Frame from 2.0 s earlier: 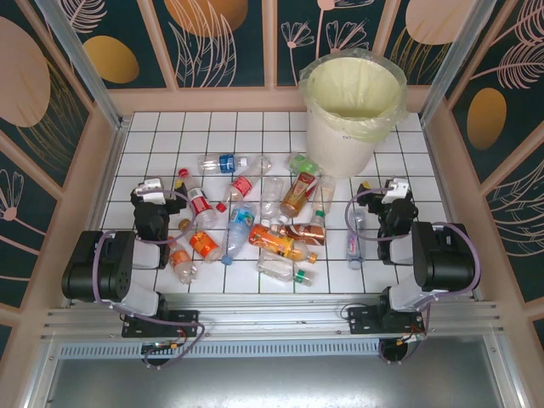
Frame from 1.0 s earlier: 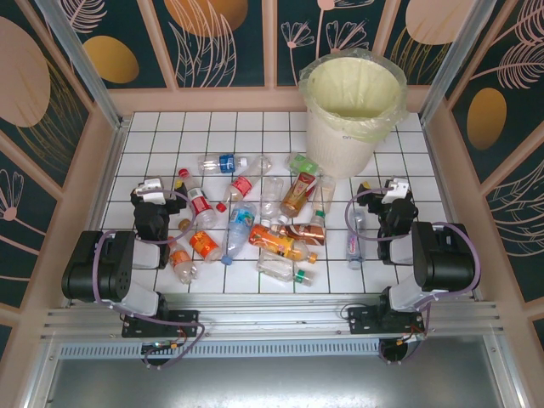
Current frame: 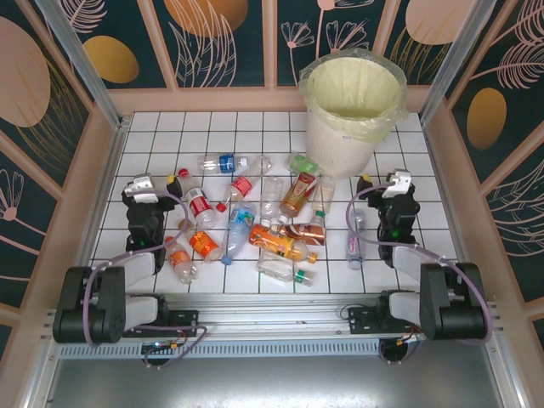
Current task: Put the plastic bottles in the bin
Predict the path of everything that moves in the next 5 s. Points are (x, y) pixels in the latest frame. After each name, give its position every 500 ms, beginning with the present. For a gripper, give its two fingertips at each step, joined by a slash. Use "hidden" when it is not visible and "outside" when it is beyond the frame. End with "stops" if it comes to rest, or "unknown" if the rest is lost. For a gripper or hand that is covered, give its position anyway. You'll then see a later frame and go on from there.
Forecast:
clear bottle with green neck band: (322, 201) (322, 201) (322, 201) (322, 201) (322, 200) (323, 199) (323, 196) (322, 189) (315, 175) (328, 126) (338, 95)
left gripper: (133, 182)/(172, 176) (146, 177)/(183, 170) (200, 158)/(223, 154) (237, 133)/(247, 142) (242, 142)/(253, 155) (240, 141)/(252, 155) (240, 142)/(252, 156) (240, 145)/(252, 159) (237, 143)/(250, 157) stops
right gripper: (366, 175)/(405, 179) (357, 174)/(394, 176) (342, 194)/(377, 192) (321, 199)/(351, 198) (311, 197)/(339, 197) (311, 197)/(336, 196) (313, 196)/(333, 194) (312, 191)/(331, 188) (306, 177)/(326, 173) (317, 129)/(338, 127) (327, 98)/(349, 98)

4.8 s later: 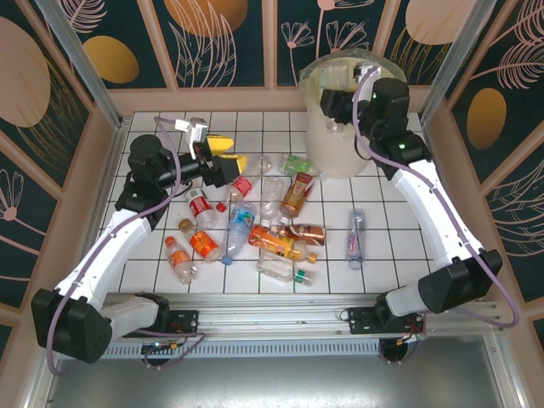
clear bottle with green neck band: (335, 96) (342, 93) (350, 90) (357, 87) hidden hidden hidden hidden hidden hidden hidden
right gripper: (324, 99)/(346, 99) (331, 95)/(353, 95) (339, 90)/(360, 90) (347, 85)/(367, 86) (344, 90)/(368, 91) (341, 95)/(368, 95) (338, 100)/(369, 100) (340, 94)/(372, 95) (341, 88)/(376, 89) (332, 111)/(367, 111) (320, 142)/(355, 141)

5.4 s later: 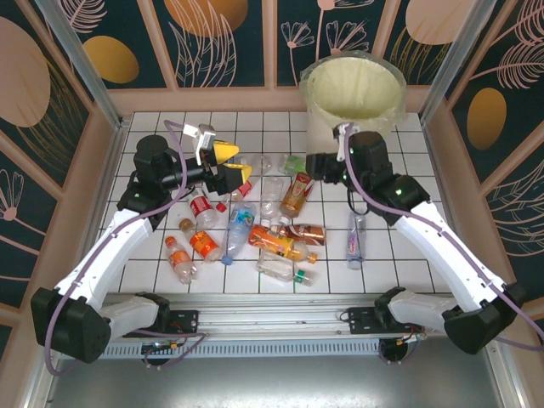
brown coffee bottle: (300, 233) (300, 233) (300, 233) (298, 234) (298, 233) (307, 229) (322, 228) (320, 229) (316, 225) (302, 188) (306, 135)
small green bottle: (300, 166) (300, 166) (300, 166) (300, 166) (300, 164) (292, 149) stops
amber tea bottle with red label: (296, 196) (296, 196) (296, 196) (296, 196) (295, 195) (294, 184) (297, 180) stops
right gripper: (310, 167)/(346, 164) (299, 226)/(327, 209) (295, 236)/(315, 214) (294, 241)/(309, 218) (292, 241)/(306, 218) (298, 235)/(316, 214) (309, 232)/(332, 218) (309, 233)/(327, 221) (306, 229)/(324, 218) (294, 196)/(314, 188) (297, 147)/(319, 144)

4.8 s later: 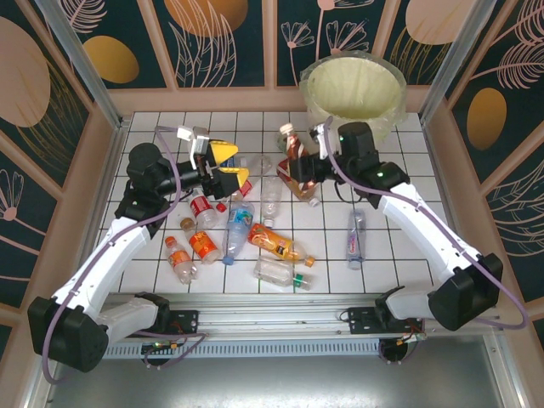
brown coffee bottle: (298, 159) (318, 99) (326, 95) (334, 92) (343, 88) (341, 94) (338, 101) (336, 108) (335, 113) stops
right gripper: (291, 169)/(312, 164) (307, 115)/(329, 113) (315, 107)/(337, 106) (323, 99)/(345, 98) (332, 91)/(353, 91) (329, 96)/(352, 96) (326, 99)/(355, 99) (329, 97)/(362, 97) (330, 100)/(365, 100) (313, 134)/(350, 134) (302, 176)/(336, 176)

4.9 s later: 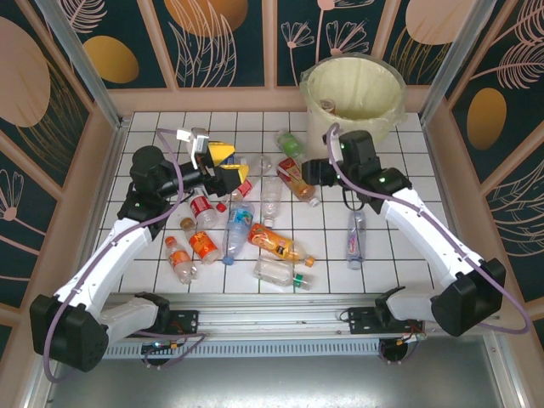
clear bottle with white cap: (270, 201) (270, 201) (270, 201) (270, 201) (270, 200) (271, 196) (291, 166) (316, 130) (340, 95) (365, 85) (371, 87)
right gripper: (306, 172)/(341, 172) (284, 193)/(316, 193) (265, 204)/(294, 204) (256, 200)/(284, 201) (258, 200)/(280, 201) (261, 196)/(281, 196) (280, 168)/(301, 169) (304, 135)/(326, 137) (328, 103)/(350, 104) (353, 89)/(375, 91) (360, 88)/(382, 90)

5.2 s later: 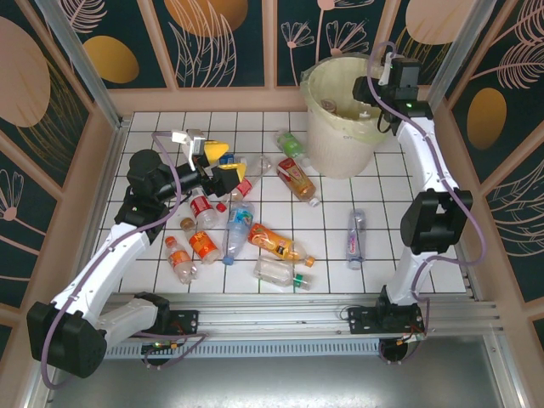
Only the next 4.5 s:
left gripper: (230, 146)/(246, 166) (230, 146)/(246, 166) (230, 146)/(246, 166) (232, 146)/(248, 167) (237, 154)/(250, 176) (237, 173)/(247, 192) (233, 195)/(242, 211) (231, 204)/(241, 220) stops
right gripper: (358, 89)/(380, 92) (357, 86)/(385, 89) (357, 82)/(389, 87) (332, 122)/(368, 124) (301, 192)/(335, 183) (284, 237)/(311, 219) (271, 262)/(291, 238) (269, 274)/(285, 249) (271, 282)/(284, 258) (272, 282)/(285, 263)

